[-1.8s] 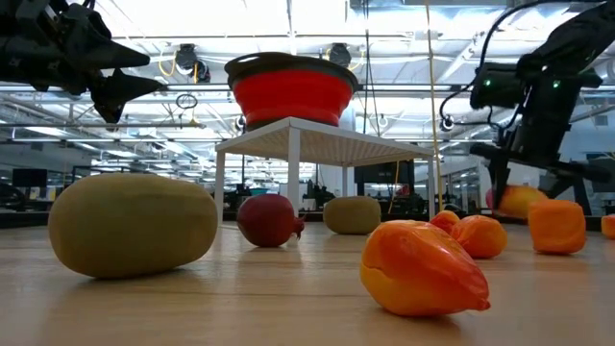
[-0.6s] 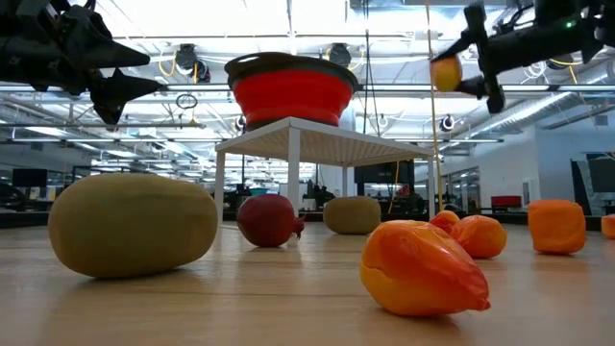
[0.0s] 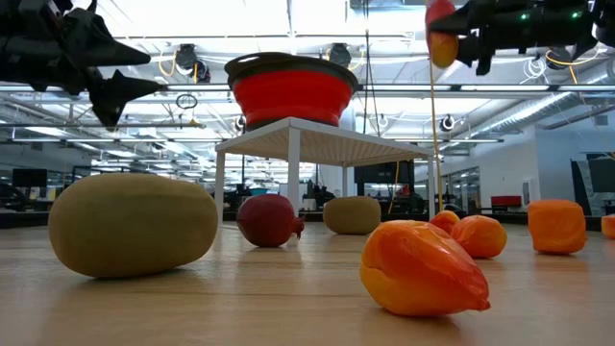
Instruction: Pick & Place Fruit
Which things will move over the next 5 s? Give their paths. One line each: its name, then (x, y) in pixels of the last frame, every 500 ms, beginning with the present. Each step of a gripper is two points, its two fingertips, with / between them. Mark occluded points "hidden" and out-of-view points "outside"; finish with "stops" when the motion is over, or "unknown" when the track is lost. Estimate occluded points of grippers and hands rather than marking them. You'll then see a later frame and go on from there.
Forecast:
red and yellow mango: (441, 34) (441, 28) (441, 27) hidden hidden hidden (442, 0) (412, 24) (397, 43) (398, 29) (401, 3)
robot's left gripper: (161, 85)/(150, 60) (159, 88)/(151, 57) (159, 89)/(153, 56) (159, 89)/(153, 56) (159, 89)/(152, 56) (159, 89)/(153, 56) (165, 48)/(155, 15) (185, 28)/outside (232, 12)/outside outside outside
robot's right gripper: (427, 25)/(430, 43) (426, 26)/(431, 35) (426, 29)/(431, 34) outside/(430, 7) outside outside outside (393, 11)/(388, 43) (378, 38)/(381, 64) (374, 3)/(378, 28) outside/(390, 9)

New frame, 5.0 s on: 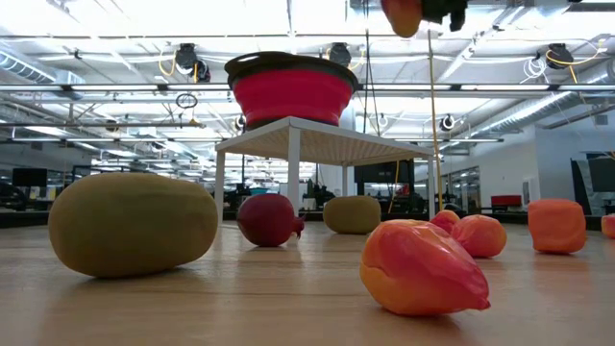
red and yellow mango: (401, 3) (415, 4) (419, 1) (422, 0) (416, 0) (406, 0) (404, 0) (404, 0) (402, 0) (397, 0) (370, 0)
robot's right gripper: outside/(390, 9) (394, 6)/(408, 10) (398, 1)/outside (399, 0)/outside outside outside outside outside (378, 4)/(393, 6) (389, 26)/(408, 23) (411, 29)/(431, 20)

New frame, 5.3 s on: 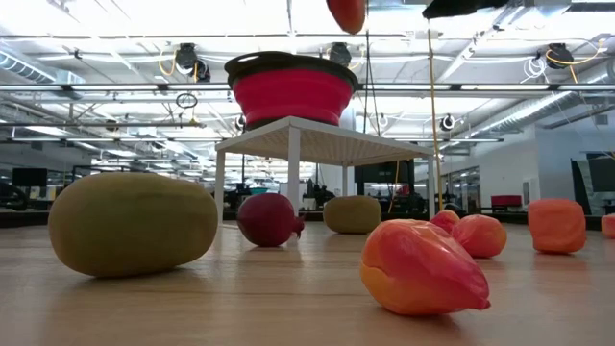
red and yellow mango: (345, 0) (337, 7) (335, 18) (330, 34) (312, 38) (292, 34) (283, 46) (281, 60) (284, 67) (286, 70) hidden
robot's left gripper: outside outside (327, 1)/outside (321, 32)/(338, 10) (306, 42)/(322, 20) (286, 33)/(302, 13) (282, 49)/(301, 30) (276, 65)/(297, 48) (277, 72)/(298, 57) (279, 78)/(301, 63) (278, 79)/(306, 59)
robot's right gripper: (425, 15)/(441, 11) outside outside outside (506, 9)/(506, 9) (506, 10)/(506, 10) (506, 10)/(506, 10) (503, 28)/(503, 28) stops

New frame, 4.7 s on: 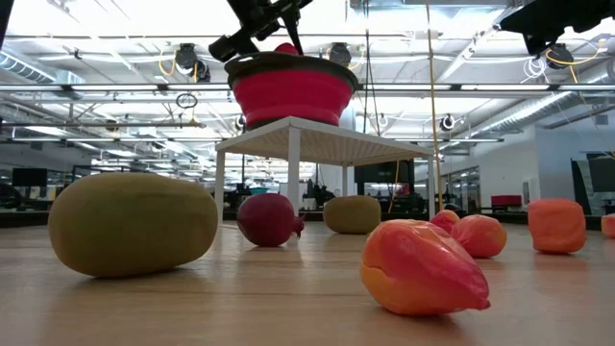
robot's left gripper: (280, 77)/(303, 61) (276, 80)/(308, 57) (275, 79)/(311, 51) (279, 27)/outside outside outside (244, 14)/outside (161, 125)/(224, 61) (150, 153)/(208, 115) (135, 168)/(193, 143) (125, 187)/(182, 176)

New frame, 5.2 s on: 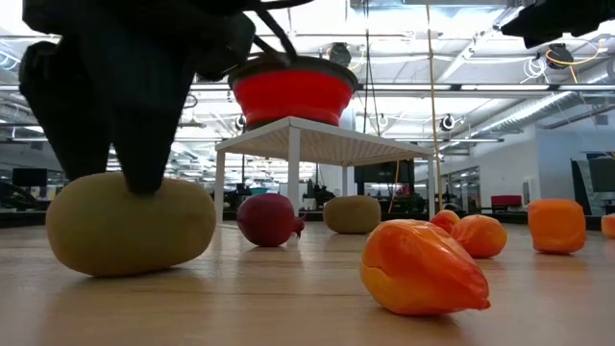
brown kiwi: (131, 225) (130, 225) (125, 222) (100, 205) (231, 7) hidden hidden hidden hidden hidden hidden
robot's left gripper: (99, 204)/(153, 202) (105, 244)/(164, 245) (116, 244)/(154, 244) (99, 228)/(119, 223) (226, 34)/outside outside outside outside outside outside outside

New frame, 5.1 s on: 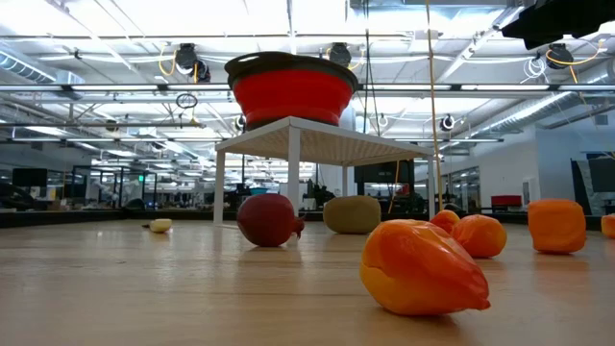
brown kiwi: hidden (326, 0) (306, 44) (276, 55) (273, 61) hidden hidden hidden hidden hidden hidden
robot's left gripper: outside (325, 4)/outside (301, 56)/(319, 37) (270, 62)/(289, 49) (268, 72)/(288, 59) (272, 85)/(292, 72) (263, 89)/(286, 77) (262, 92)/(286, 80) (261, 94)/(284, 83) (266, 93)/(288, 80) (265, 93)/(289, 79)
robot's right gripper: (504, 34)/(503, 35) (504, 34)/(503, 35) (503, 36)/(503, 36) (505, 43)/(505, 43) (506, 42)/(506, 42) (524, 37)/(523, 38) (517, 61)/(517, 61) stops

